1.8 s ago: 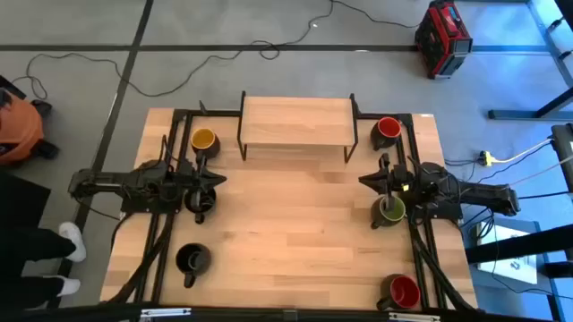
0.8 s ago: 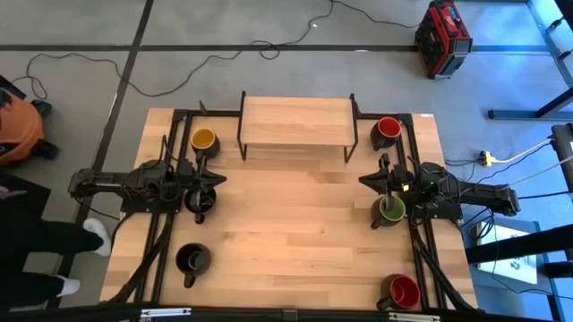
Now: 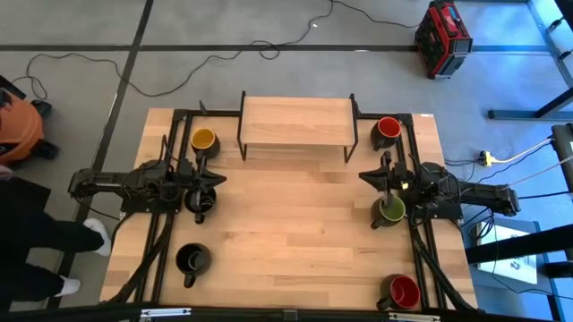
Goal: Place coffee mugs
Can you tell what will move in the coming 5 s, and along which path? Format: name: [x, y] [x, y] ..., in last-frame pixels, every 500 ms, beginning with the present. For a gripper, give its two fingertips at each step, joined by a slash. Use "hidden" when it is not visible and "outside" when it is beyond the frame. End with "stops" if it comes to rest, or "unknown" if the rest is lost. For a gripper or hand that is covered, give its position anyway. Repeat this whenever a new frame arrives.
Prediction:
robot's left gripper: [227, 179]/[226, 180] [226, 173]/[226, 173] [212, 148]/[212, 148] stops
robot's right gripper: [359, 176]/[359, 175] [361, 173]/[361, 172] [367, 158]/[366, 158] [370, 152]/[370, 152] [364, 166]/[364, 166] [367, 194]/[368, 194] [382, 211]/[383, 210] [379, 212]/[390, 206] [379, 216]/[390, 210] [377, 217]/[385, 212] [380, 214]/[381, 214]

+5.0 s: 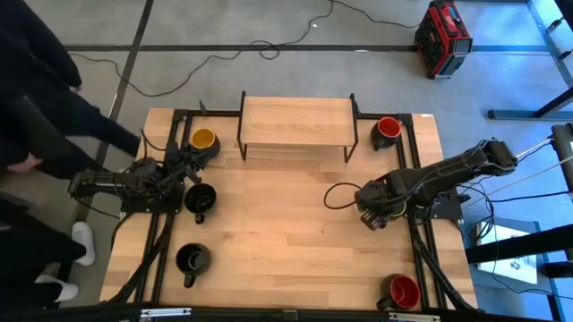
dark mug with green interior: [389, 210] [382, 208] [367, 207] [344, 205] [337, 203] [337, 204] [337, 204] [337, 204] [337, 204] [337, 204] [341, 202]
orange and black shop vacuum: hidden hidden [9, 127] hidden hidden [13, 122] [35, 111] [58, 103] [77, 101] [100, 97] [124, 95]
robot's right gripper: [380, 214]/[381, 214] [378, 216]/[378, 215] [362, 216]/[362, 216] [346, 219]/[346, 219] [337, 213]/[337, 213] [338, 215]/[339, 211] [343, 205]/[344, 197] [351, 215]/[349, 206] [341, 217]/[340, 208] stops

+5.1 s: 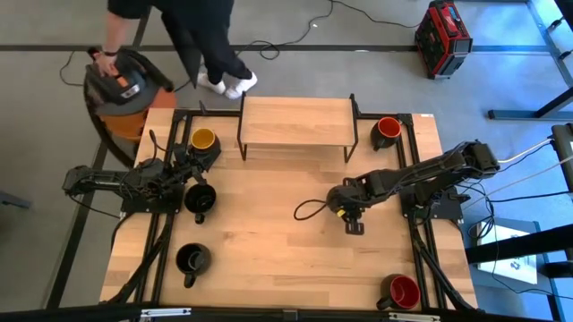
dark mug with green interior: [342, 201] [339, 196] [337, 163] [337, 128] [340, 103] [341, 100] [336, 116] [323, 160] [328, 186] [330, 193] [331, 197]
orange and black shop vacuum: [129, 95] [160, 85] [169, 83] [175, 82] stops
robot's right gripper: [343, 213]/[343, 212] [341, 209]/[341, 209] [335, 176]/[335, 176] [339, 140]/[339, 140] [341, 118]/[341, 118] [337, 113]/[337, 113] [336, 118]/[336, 118] [329, 177]/[329, 177] [332, 207]/[332, 207] [333, 209]/[333, 209] [327, 206]/[327, 196]

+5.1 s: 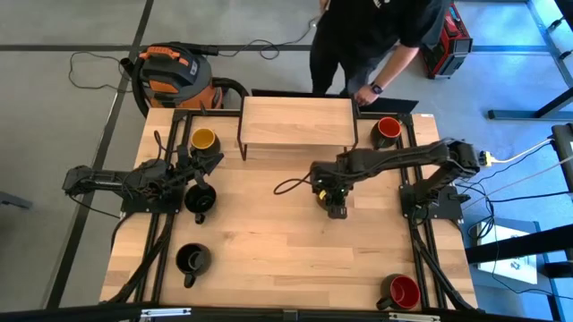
dark mug with green interior: [331, 198] [331, 198] [331, 198] [333, 197] [335, 187] [330, 148] [336, 113] [339, 101] stops
robot's right gripper: [328, 205]/[327, 196] [342, 203]/[340, 192] [345, 206]/[341, 196] [342, 208]/[340, 203] [342, 204]/[342, 203] [334, 155]/[334, 155] [339, 120]/[339, 120] [336, 114]/[336, 113] [338, 115]/[338, 115] [338, 115]/[339, 112] [341, 111]/[343, 106]

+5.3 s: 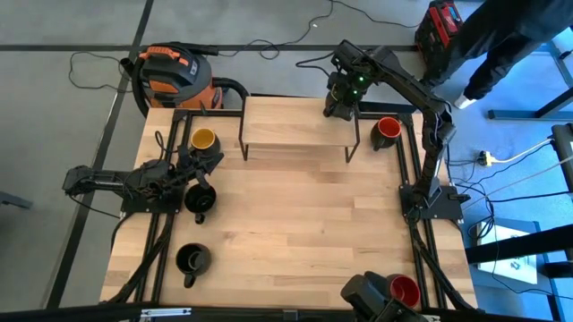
robot's right gripper: [341, 109]/[343, 104] [338, 105]/[342, 94] [318, 100]/[323, 88] [315, 114]/[320, 103] [319, 120]/[324, 108] [320, 121]/[325, 110] [318, 123]/[324, 112] [322, 118]/[328, 107] [334, 120]/[340, 109] [320, 120]/[327, 109] [315, 119]/[322, 108]

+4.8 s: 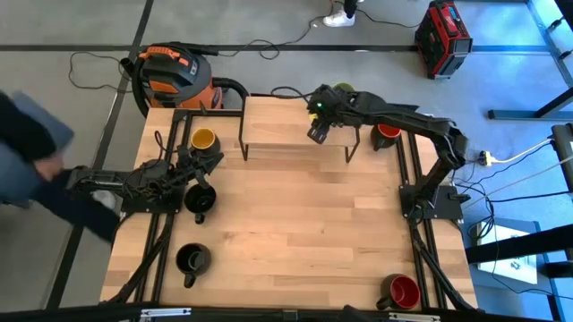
dark mug with yellow interior: [205, 145] [205, 145] [205, 145] [205, 145] [205, 145] [205, 145] [205, 145] [205, 145] [205, 145] [200, 140] [202, 115]
robot's left gripper: [224, 155]/[224, 155] [224, 155]/[224, 155] [224, 155]/[224, 155] [219, 148]/[219, 148] [217, 141]/[222, 148] [213, 145]/[221, 150] [214, 146]/[222, 151] [205, 141]/[211, 149] [207, 146]/[211, 153] [206, 149]/[206, 150] [214, 124]/[214, 125]
robot's right gripper: [316, 120]/[323, 110] [322, 121]/[329, 110] [328, 125]/[334, 114] [315, 156]/[317, 142] [335, 193]/[338, 181] [336, 194]/[340, 182] [336, 181]/[342, 171] [342, 183]/[347, 172] stops

